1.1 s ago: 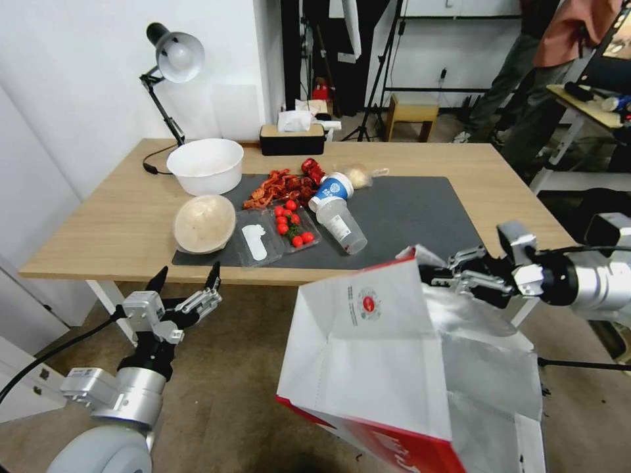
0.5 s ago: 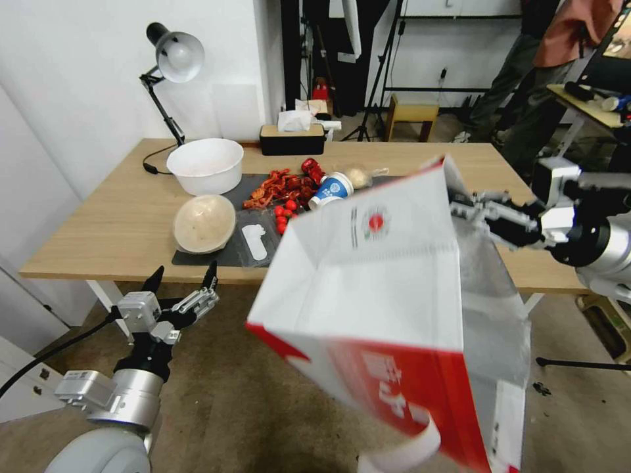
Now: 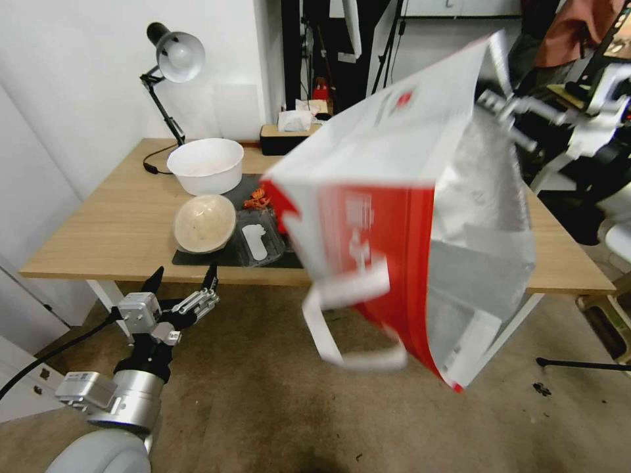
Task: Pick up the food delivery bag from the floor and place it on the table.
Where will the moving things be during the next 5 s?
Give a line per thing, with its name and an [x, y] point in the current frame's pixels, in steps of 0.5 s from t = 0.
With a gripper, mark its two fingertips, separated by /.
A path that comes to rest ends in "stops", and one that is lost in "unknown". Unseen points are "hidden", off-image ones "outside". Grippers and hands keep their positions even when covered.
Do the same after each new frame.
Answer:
red and white food delivery bag: [408, 213] [465, 181] [480, 171] [478, 172] [476, 172] [474, 172] [471, 172] [470, 168] [461, 170] stops
robot's right gripper: [463, 82]/[463, 82] [526, 79]/[526, 79] [538, 92]/[538, 92] [532, 98]/[532, 98] [523, 94]/[523, 93] [526, 103]/[526, 103] [535, 107]/[535, 107] [546, 110]/[541, 103] [559, 115]/[540, 91] [558, 124]/[531, 94] [533, 97]/[483, 102]

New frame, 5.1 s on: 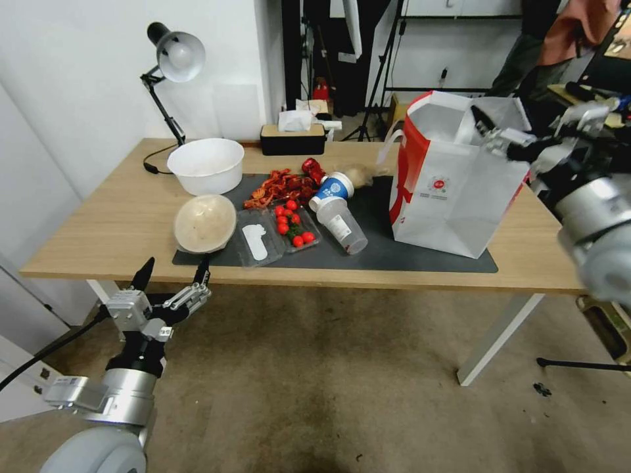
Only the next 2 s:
robot's left gripper: [156, 258]/[208, 254] [166, 256]/[218, 257] [174, 273]/[223, 275] [176, 280]/[224, 282] [176, 283]/[223, 284]
robot's right gripper: [526, 99]/[474, 108] [502, 192]/[448, 204] [499, 278]/[449, 278] [487, 293]/[442, 290] [482, 295]/[437, 292]

